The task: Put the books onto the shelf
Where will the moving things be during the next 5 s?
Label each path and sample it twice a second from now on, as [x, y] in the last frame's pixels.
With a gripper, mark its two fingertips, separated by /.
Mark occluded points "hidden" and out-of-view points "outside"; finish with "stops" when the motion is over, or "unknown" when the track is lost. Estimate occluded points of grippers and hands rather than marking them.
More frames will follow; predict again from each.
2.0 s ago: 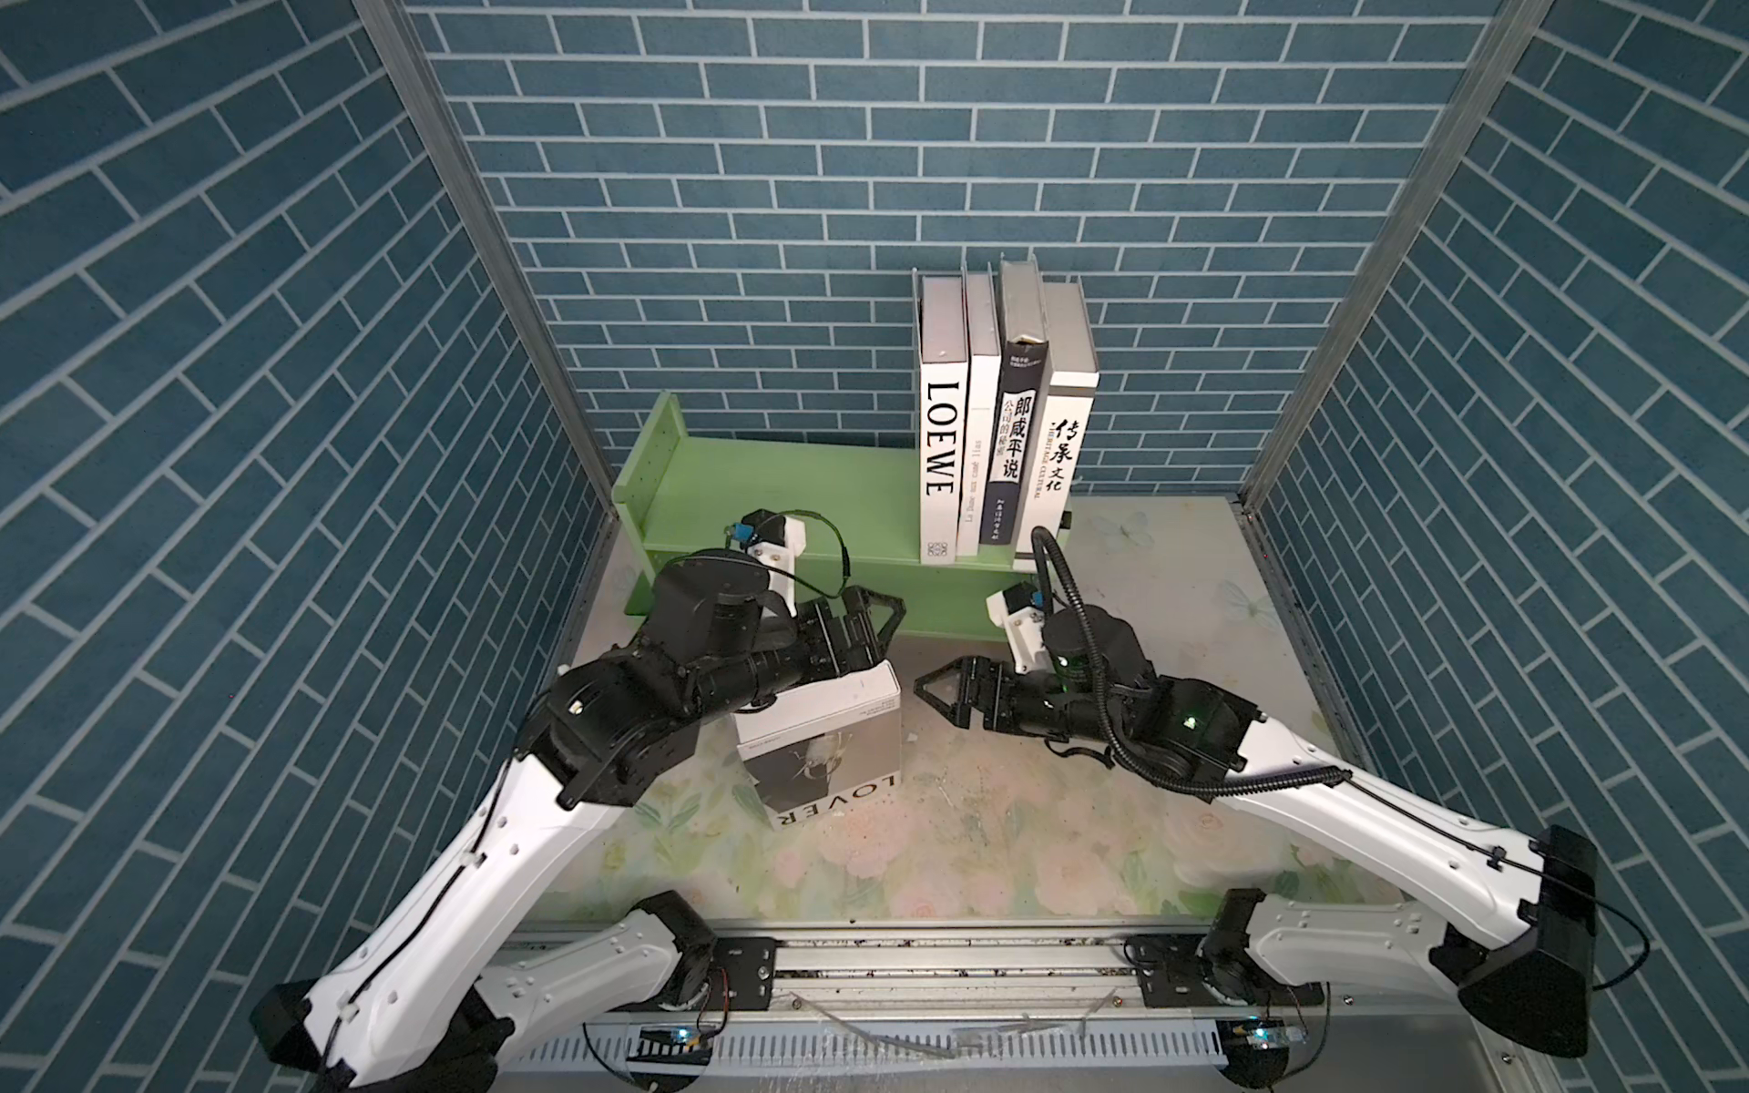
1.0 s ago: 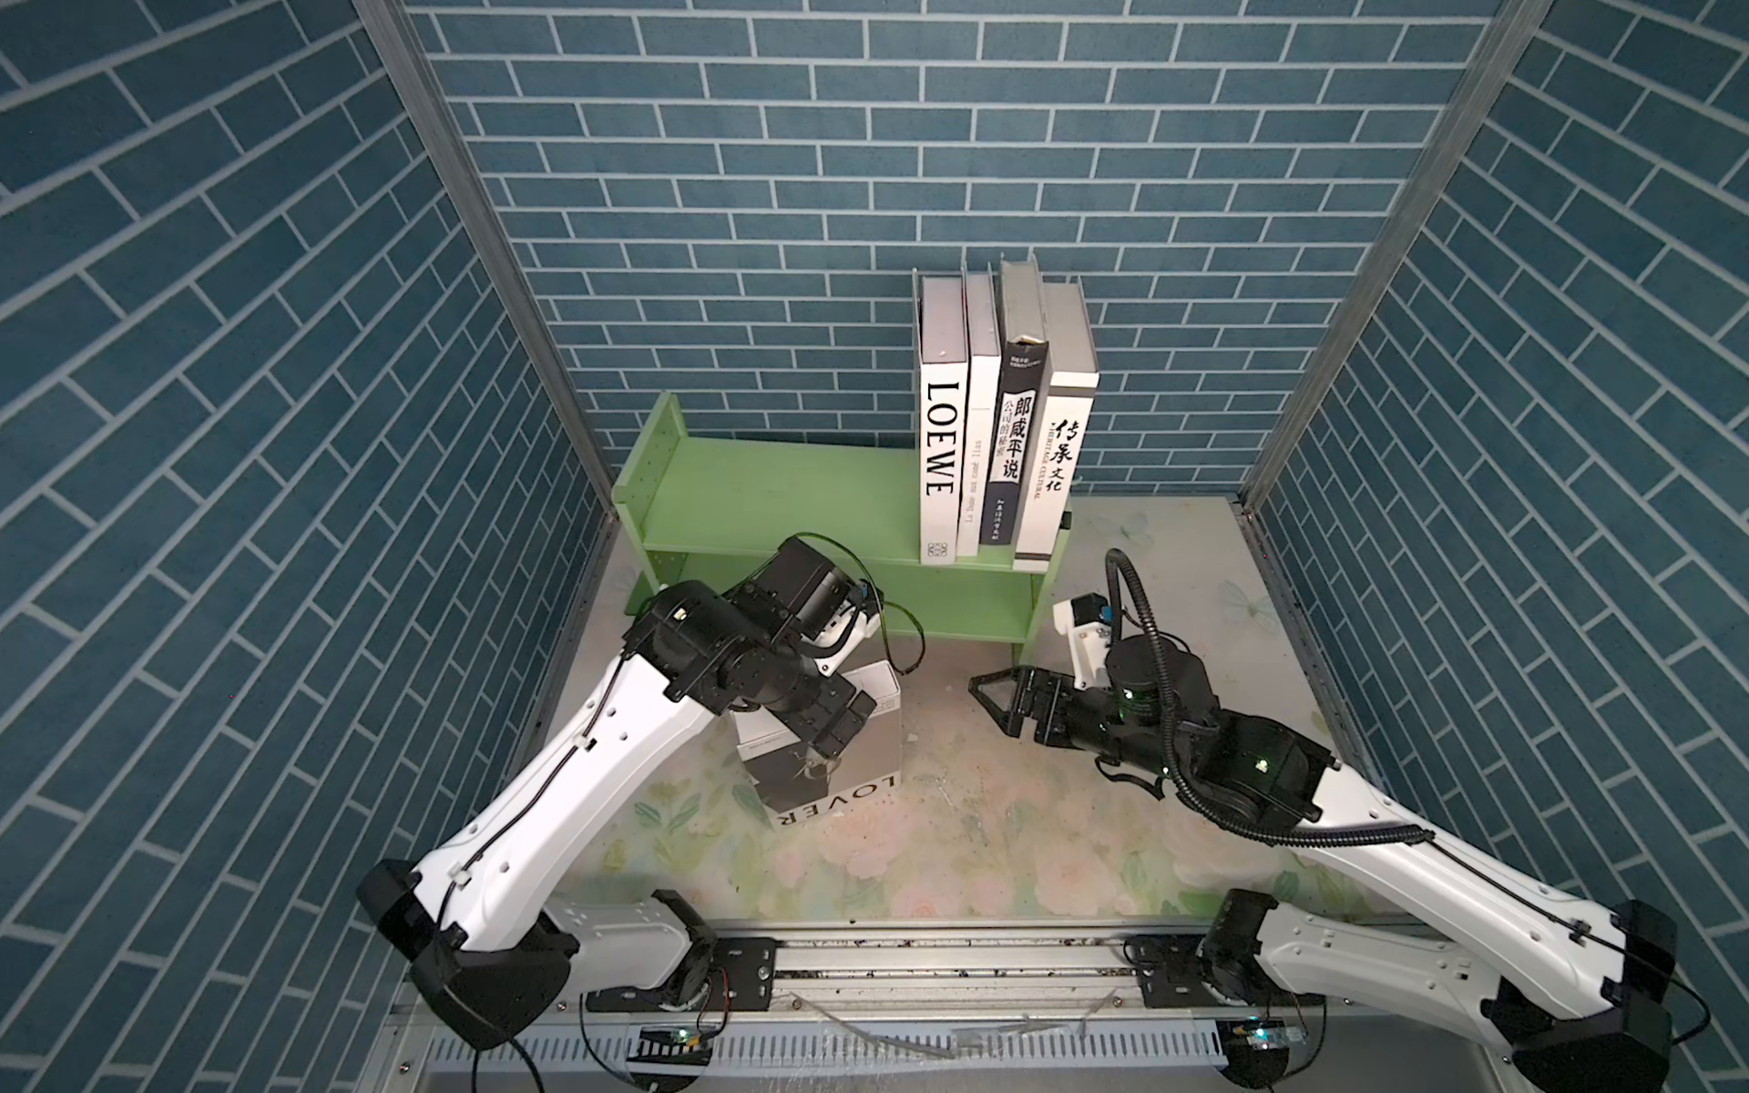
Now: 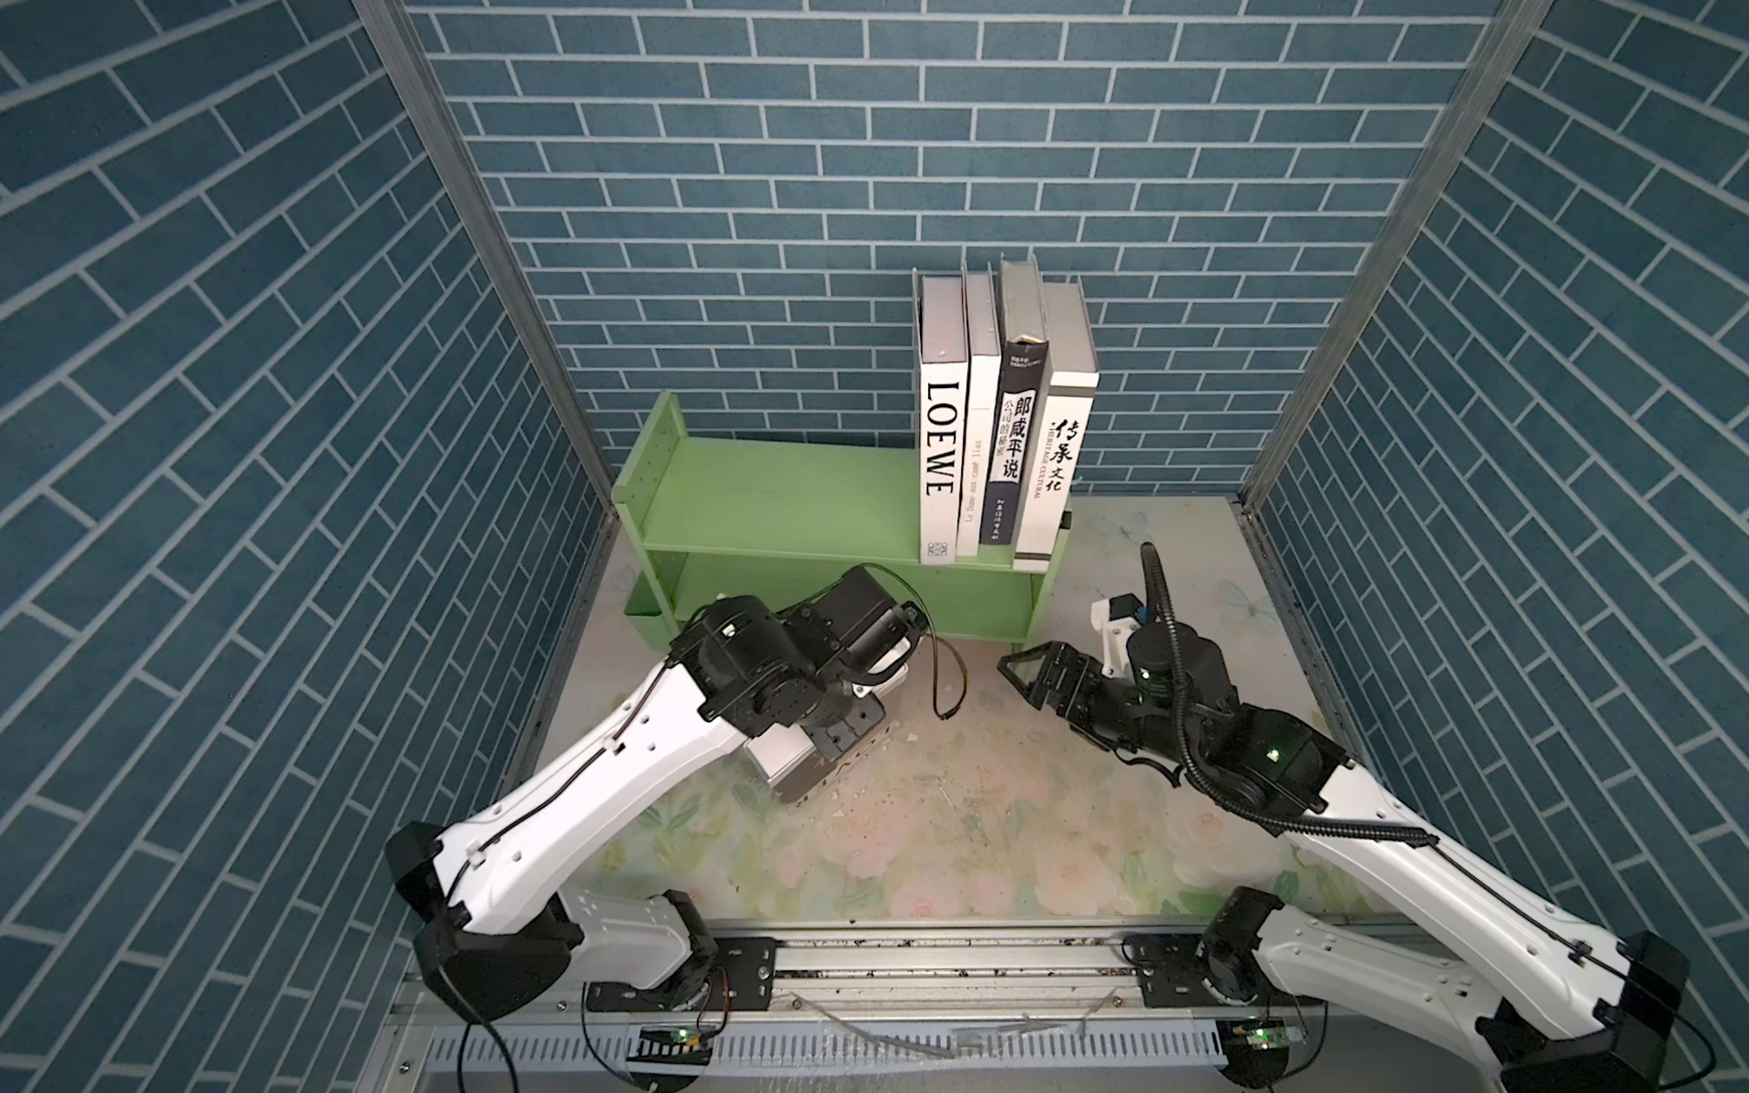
white LOVER book: [812, 730] [784, 678] [852, 637] [921, 664] [935, 693] [948, 709] [958, 702] [967, 700] [970, 703] [976, 694] [1011, 690]
robot's left gripper: [834, 690]/[857, 719] [747, 641]/[783, 670] [713, 603]/[744, 645] [856, 631]/[880, 674] [906, 671]/[927, 711] [930, 689]/[944, 733] [937, 678]/[951, 722] [944, 691]/[957, 736] [939, 692]/[951, 738] [905, 656]/[944, 748] [854, 651]/[926, 733]
robot's right gripper: [1002, 663]/[1047, 695] [962, 587]/[993, 636] [1013, 501]/[1028, 561] [1089, 623]/[1104, 708] [1076, 629]/[1079, 717] [1048, 613]/[1052, 696] [1051, 647]/[1055, 726] [1036, 637]/[1038, 708] [1039, 663]/[1039, 696] [1048, 649]/[1047, 678] [1076, 607]/[1083, 630]

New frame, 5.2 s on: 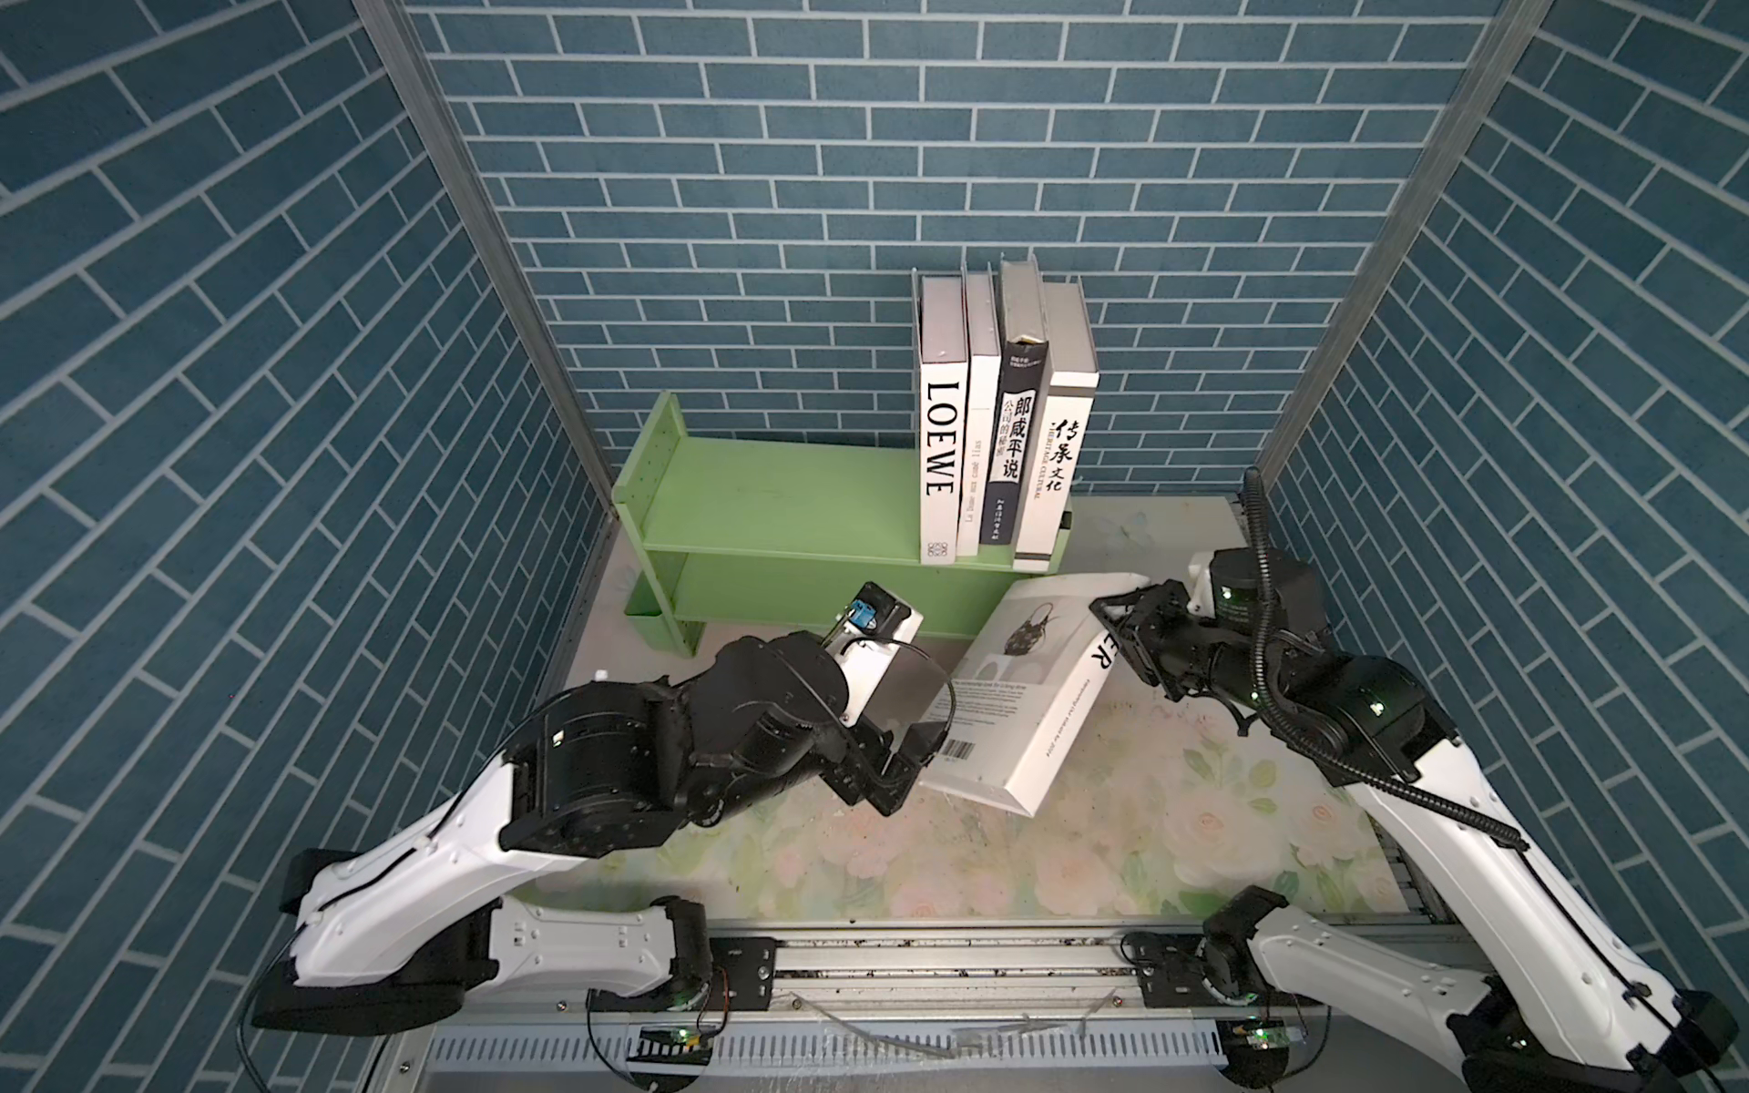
white LOVER book: [1028, 691] [1110, 739] [1107, 731] [1068, 727] [1020, 722] [1014, 721] [976, 719] [866, 708] [827, 620] [795, 525] [812, 495]
robot's left gripper: [867, 662]/[946, 730] [852, 687]/[938, 679] [883, 724]/[932, 654] [917, 725]/[938, 638] [933, 722]/[944, 637] [960, 712]/[971, 655] [910, 722]/[923, 687] [803, 703]/[835, 683] [755, 609]/[792, 604] [749, 536]/[788, 534] [773, 499]/[810, 494]
robot's right gripper: [1095, 604]/[1106, 624] [1141, 645]/[1160, 649] [1086, 664]/[1108, 648] [1005, 729]/[1020, 698] [986, 731]/[998, 696] [973, 729]/[985, 693] [957, 752]/[983, 677] [999, 700]/[1066, 621] [1020, 624]/[1105, 577] [1026, 602]/[1115, 567] [1039, 578]/[1132, 550]

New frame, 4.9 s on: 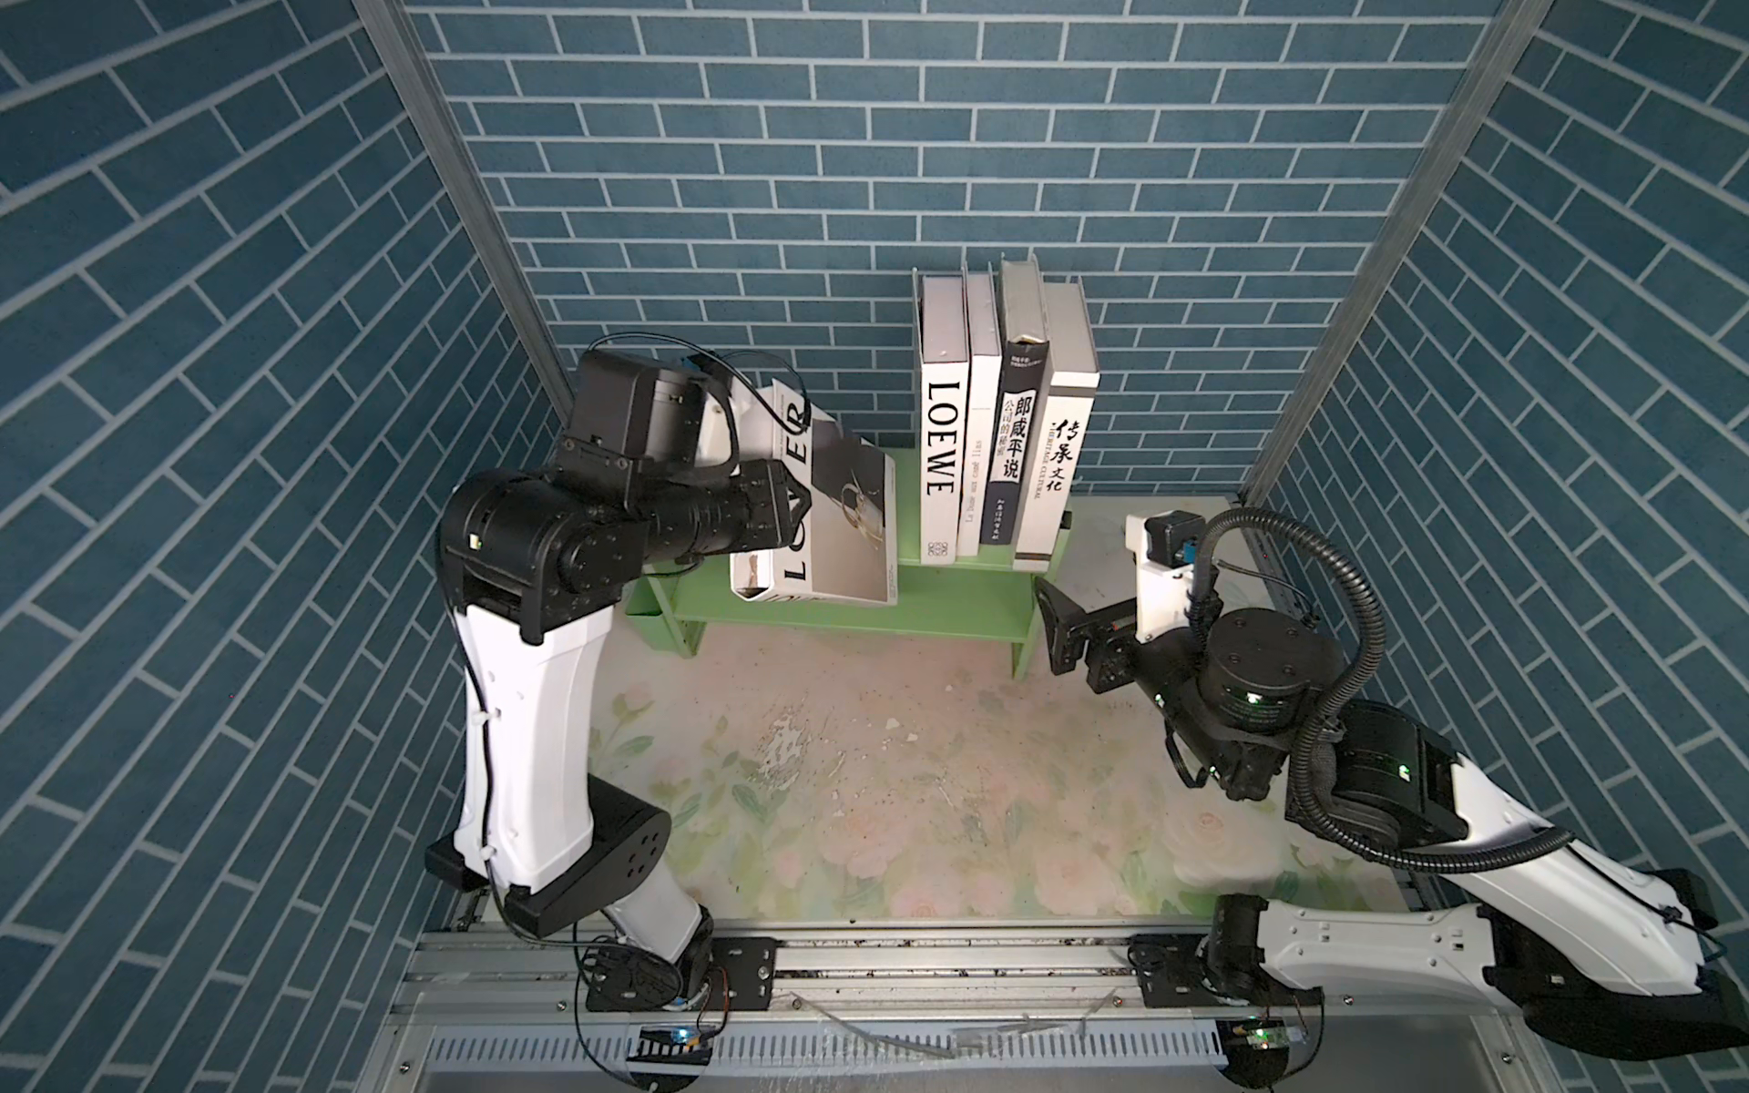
white LOVER book: [809, 497] [831, 481] [831, 478] [833, 465] [823, 445] [814, 434] [823, 426] [836, 424] [857, 421] [880, 421] [896, 424]
robot's left gripper: [771, 504]/[808, 499] [787, 470]/[832, 462] [796, 459]/[842, 447] [798, 447]/[841, 430] [758, 433]/[833, 403] [731, 451]/[808, 423] [788, 415]/[852, 397] [804, 407]/[857, 397] [824, 431]/[877, 424] [852, 417]/[898, 413] [876, 409]/[934, 402]
robot's right gripper: [1039, 579]/[1132, 551] [952, 595]/[1036, 551] [837, 622]/[904, 555] [811, 565]/[869, 519] [827, 524]/[868, 502] [807, 490]/[847, 477] [809, 480]/[848, 471] [804, 488]/[859, 475] [872, 514]/[948, 497] [1055, 521]/[1139, 527] [1088, 531]/[1173, 540]

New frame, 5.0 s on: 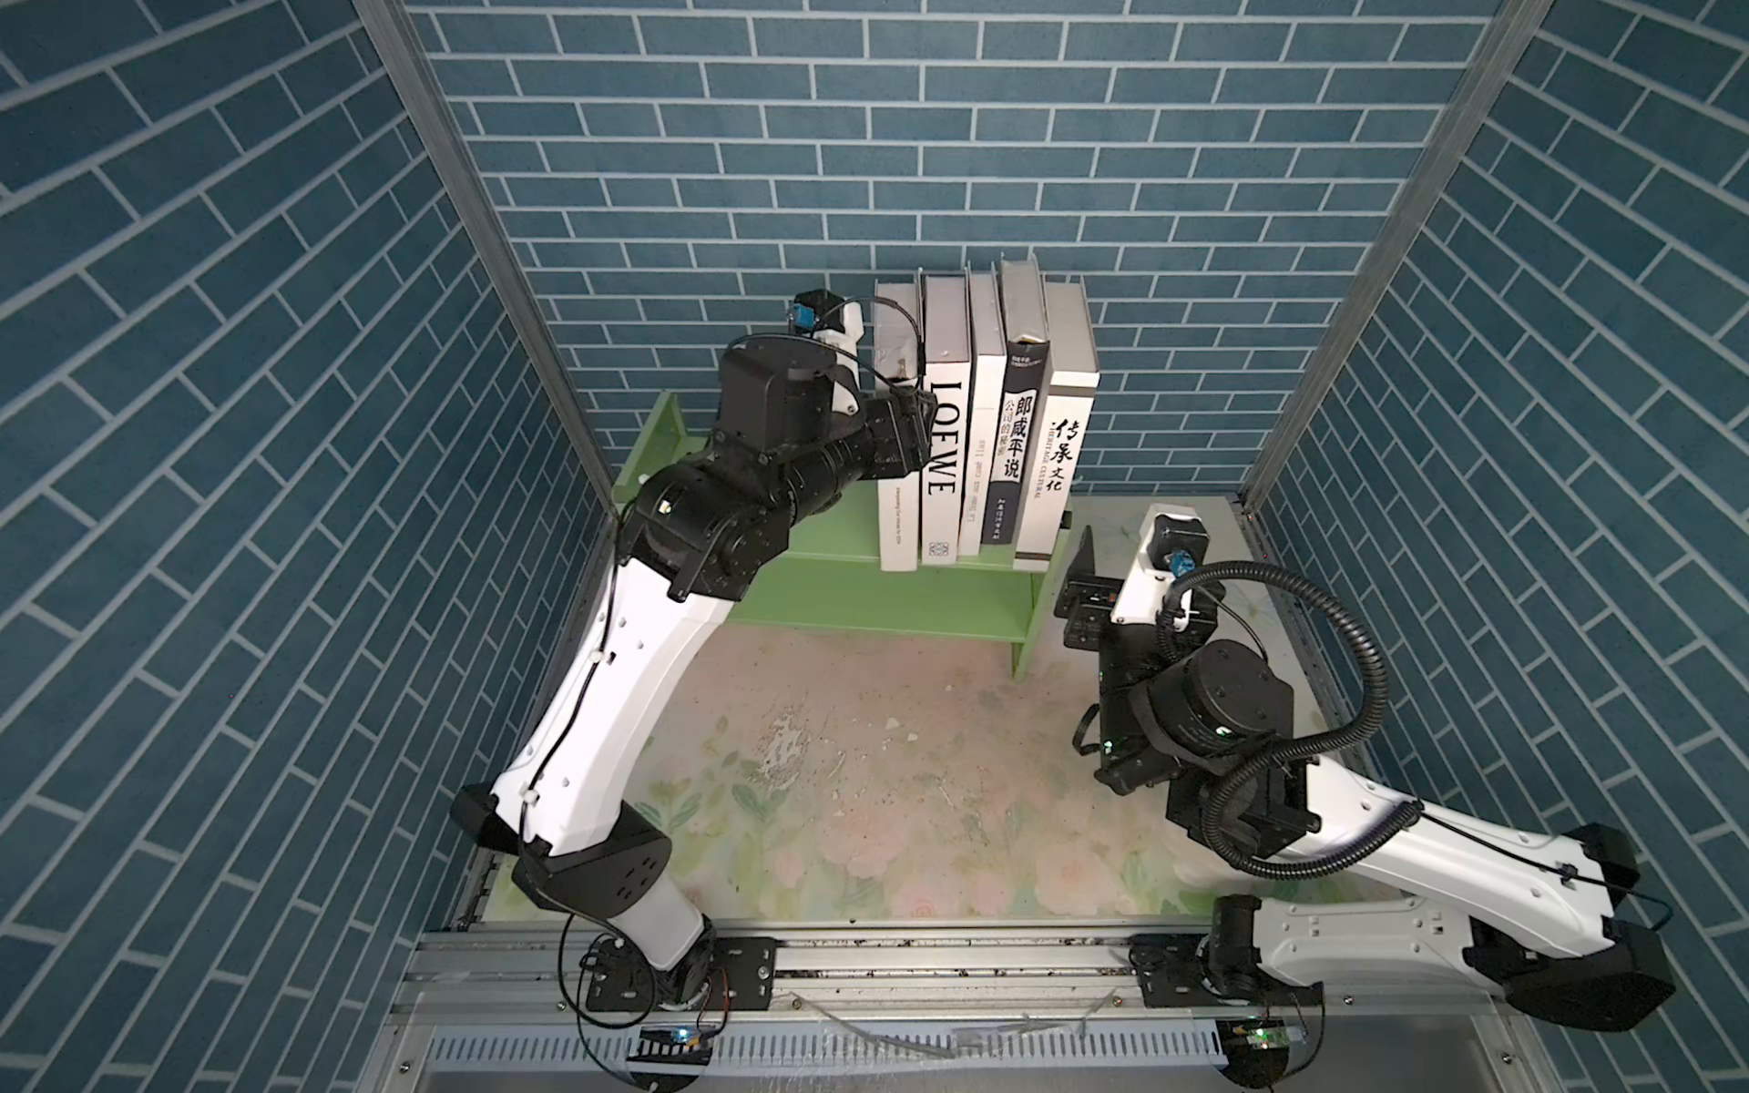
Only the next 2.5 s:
robot's left gripper: [876, 409]/[934, 402] [850, 411]/[927, 404] [732, 490]/[828, 491] [670, 633]/[748, 623] [684, 643]/[756, 643] [695, 645]/[763, 651]
robot's right gripper: [1088, 531]/[1173, 540] [1112, 533]/[1199, 545] [1196, 538]/[1305, 562] [1204, 599]/[1289, 610] [1236, 665]/[1310, 691] [1183, 641]/[1252, 656]

